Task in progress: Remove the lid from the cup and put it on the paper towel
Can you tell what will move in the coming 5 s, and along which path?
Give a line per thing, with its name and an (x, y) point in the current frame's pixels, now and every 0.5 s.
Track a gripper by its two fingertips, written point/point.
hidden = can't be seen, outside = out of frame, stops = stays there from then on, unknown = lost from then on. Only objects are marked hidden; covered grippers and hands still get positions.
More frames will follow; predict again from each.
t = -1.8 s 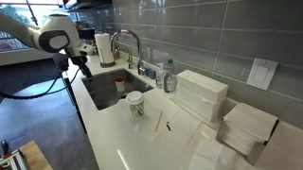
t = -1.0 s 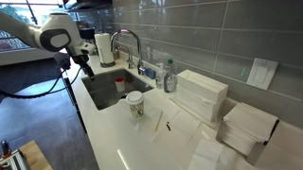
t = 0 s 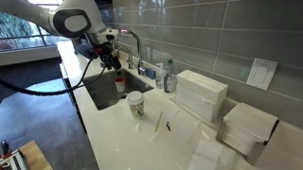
gripper: (120, 75)/(111, 70) (125, 78)/(115, 73) (125, 78)/(115, 73) (125, 78)/(115, 72) (131, 83)/(120, 77) (132, 92)/(121, 85) (134, 95)/(122, 89) (136, 97)/(124, 91) (138, 98)/(125, 92) (140, 99)/(127, 93) (140, 100)/(127, 95)

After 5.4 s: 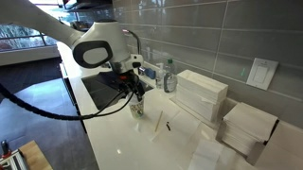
white plastic cup lid: (135, 97) (135, 98) (136, 96) (143, 92) (150, 87) (164, 104) (180, 123) (183, 132) (183, 128) (182, 124) (183, 121)
gripper: (140, 100)/(128, 95) (140, 100)/(129, 96) (140, 99)/(130, 94) (142, 91)/(133, 87) (153, 88)/(144, 83) (166, 109)/(157, 100) (182, 128)/(174, 115) (187, 140)/(178, 125) (182, 133)/(174, 121) (182, 128)/(175, 117) (186, 125)/(180, 115)

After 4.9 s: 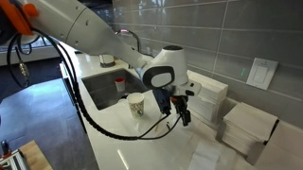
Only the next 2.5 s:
gripper: (186, 125)/(179, 115) (189, 127)/(182, 117) (188, 127)/(181, 115) (185, 120)/(172, 109) (175, 115)/(157, 107) (158, 91)/(140, 87)

